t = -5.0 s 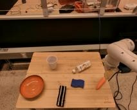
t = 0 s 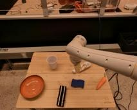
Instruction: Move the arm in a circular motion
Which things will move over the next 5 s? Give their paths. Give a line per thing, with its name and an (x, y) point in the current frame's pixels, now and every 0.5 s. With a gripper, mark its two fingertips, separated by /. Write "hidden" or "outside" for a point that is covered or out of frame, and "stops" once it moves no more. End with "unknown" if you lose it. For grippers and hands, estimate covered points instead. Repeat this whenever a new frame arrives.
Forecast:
robot's right gripper: (77, 72)/(71, 59) (79, 71)/(73, 58) (82, 72)/(76, 58) (83, 73)/(78, 59) (82, 75)/(76, 61) (80, 74)/(74, 61) (80, 74)/(75, 61) (81, 74)/(75, 61) (87, 67)/(82, 55) (97, 69)/(92, 57) (100, 81)/(95, 66)

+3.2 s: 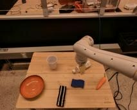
robot's right gripper: (81, 74)/(75, 61) (83, 72)/(77, 59) (91, 66)/(86, 54) (99, 74)/(95, 60) (97, 85)/(94, 69) (83, 84)/(79, 67) (71, 71)/(65, 57) (73, 61)/(67, 50) (85, 61)/(80, 50) (98, 66)/(94, 54) (106, 73)/(103, 61)

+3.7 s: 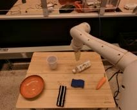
robot's right gripper: (77, 61)/(71, 49) (90, 63)/(85, 51) (102, 69)/(99, 57) (105, 75)/(103, 62) (93, 77)/(91, 63) (78, 75)/(76, 60) (73, 66)/(69, 53) (78, 58)/(72, 46) (90, 59)/(85, 48) (99, 67)/(95, 55) (97, 78)/(94, 63)

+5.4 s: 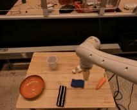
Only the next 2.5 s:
robot's right gripper: (85, 80)/(82, 64) (69, 73)/(65, 59) (60, 64)/(55, 52) (66, 62)/(62, 50) (80, 63)/(77, 52) (92, 65)/(90, 54)

